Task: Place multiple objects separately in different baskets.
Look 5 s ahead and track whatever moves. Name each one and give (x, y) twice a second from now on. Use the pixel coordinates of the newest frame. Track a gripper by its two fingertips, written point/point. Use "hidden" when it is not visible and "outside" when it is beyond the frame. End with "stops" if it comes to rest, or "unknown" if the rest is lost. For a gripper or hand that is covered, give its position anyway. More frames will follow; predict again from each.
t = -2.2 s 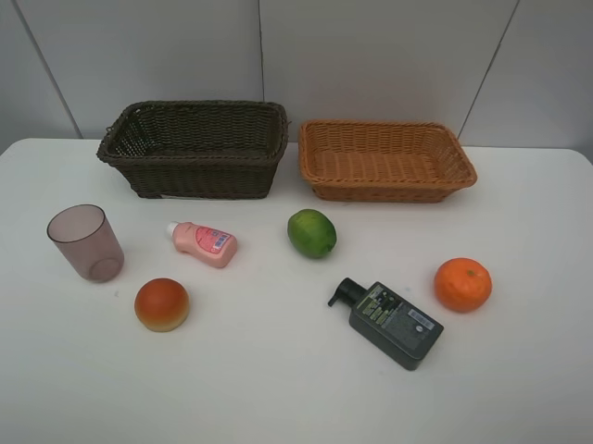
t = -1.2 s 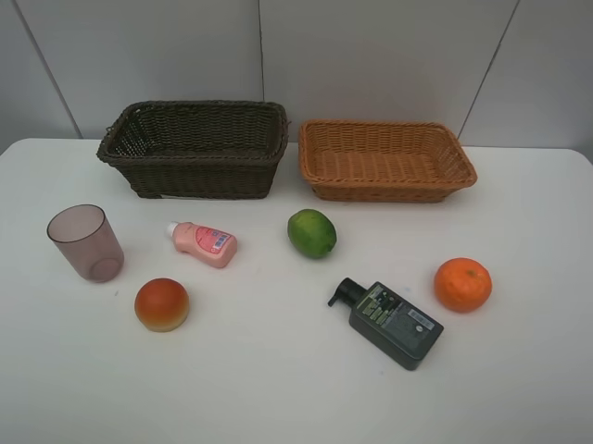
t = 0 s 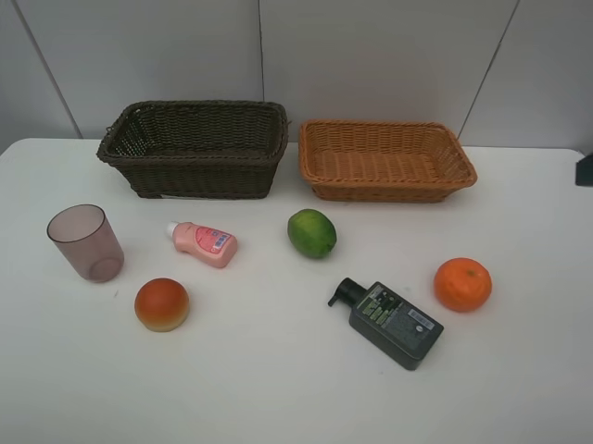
orange: (462, 284) (462, 284) (462, 284) (462, 284) (462, 284) (462, 284) (462, 285) (462, 285) (461, 286) (448, 232) (419, 160)
black robot gripper: outside outside (428, 251)/(501, 275) (427, 259)/(499, 284) (425, 270)/(496, 296) (423, 281)/(493, 308) (424, 284)/(489, 309) (425, 288)/(486, 310) (427, 291)/(482, 312) (414, 245)/(470, 252) (390, 175)/(440, 176)

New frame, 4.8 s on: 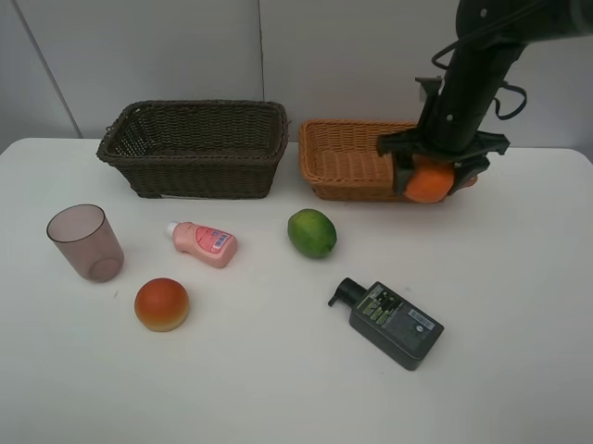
orange: (429, 179) (400, 125) (386, 138) (378, 148) (374, 149) (373, 149) (373, 149) (373, 149) (373, 149) (373, 149) hidden
black robot gripper: (399, 193)/(450, 194) (371, 138)/(417, 139) (361, 150)/(403, 150) (355, 156)/(397, 156) (354, 144)/(406, 143) (325, 151)/(390, 150) (291, 199)/(363, 193) (276, 218)/(346, 212) (280, 227)/(344, 218) (278, 233)/(341, 224) (279, 239)/(337, 230)

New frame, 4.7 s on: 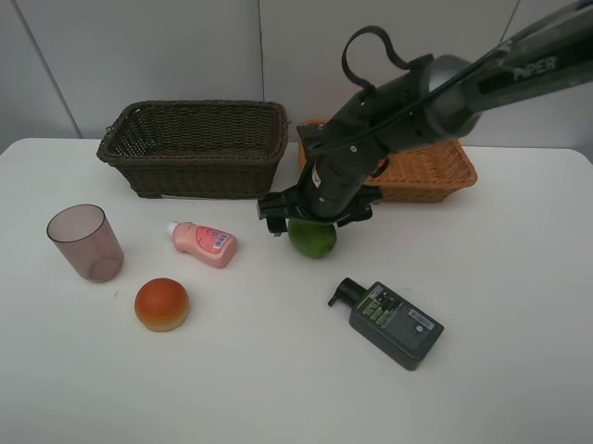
green lime: (311, 233) (311, 233) (311, 233) (311, 233) (312, 230) (323, 210) (366, 175) (408, 141) (421, 134) (415, 136) (407, 151)
black robot gripper: (277, 236)/(339, 227) (281, 242)/(336, 233) (285, 247)/(333, 239) (286, 250)/(332, 241) (287, 247)/(333, 239) (297, 229)/(347, 219) (338, 195)/(390, 185) (379, 161)/(433, 150) (394, 151)/(445, 142) (392, 150)/(437, 145) (388, 156)/(432, 154)

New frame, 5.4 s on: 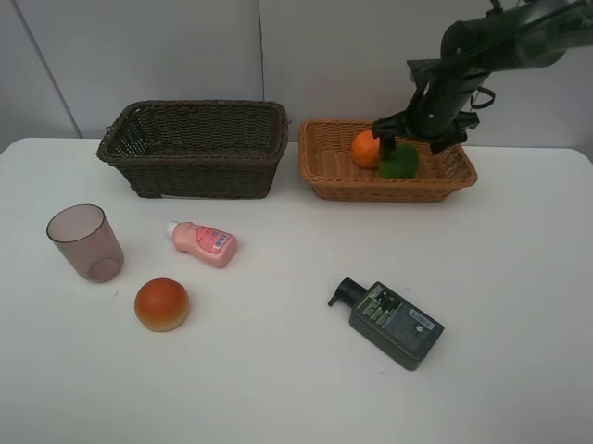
black robot gripper: (385, 155)/(435, 154) (383, 157)/(438, 147) (362, 227)/(412, 205) (362, 310)/(394, 285) (371, 356)/(411, 324) (372, 373)/(412, 334) (372, 375)/(412, 335) (372, 372)/(413, 332) (378, 371)/(418, 331) stops

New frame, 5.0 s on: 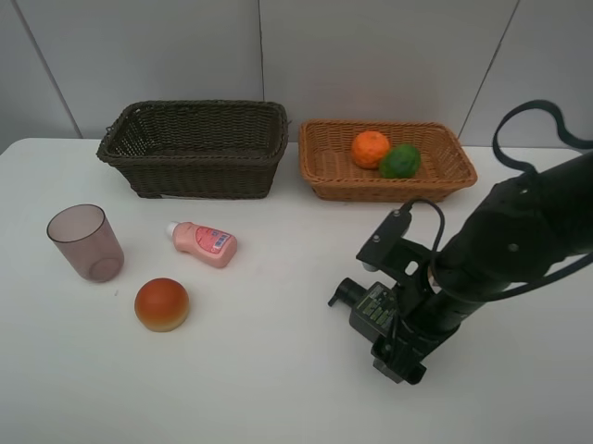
black pump bottle: (390, 322) (383, 324) (382, 325) (382, 325) (362, 285) (337, 236) (300, 187) (253, 139) (208, 100) (211, 104) (222, 128)
black robot gripper: (383, 371)/(420, 331) (387, 378)/(420, 333) (390, 379)/(419, 336) (391, 379)/(419, 337) (368, 329)/(395, 292) (339, 267)/(365, 235) (299, 214)/(324, 186) (245, 166)/(269, 141) (194, 130)/(216, 104) (200, 143)/(219, 116) (208, 152)/(225, 125)

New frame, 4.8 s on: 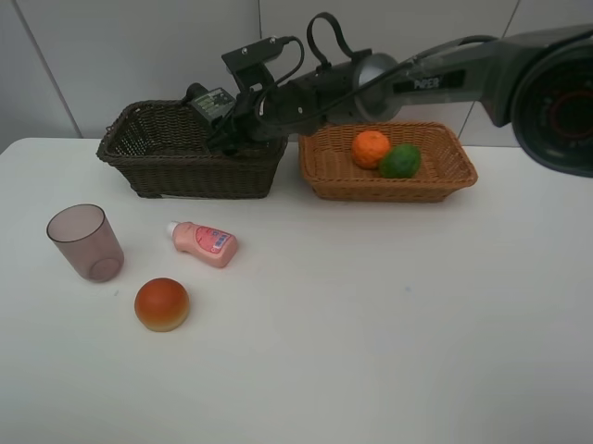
black pump bottle: (218, 112) (228, 152) stops
black robot gripper: (208, 151)/(225, 125) (209, 153)/(224, 126) (212, 113)/(227, 96) (331, 162)/(376, 157) (451, 184)/(518, 190) outside outside outside outside outside outside

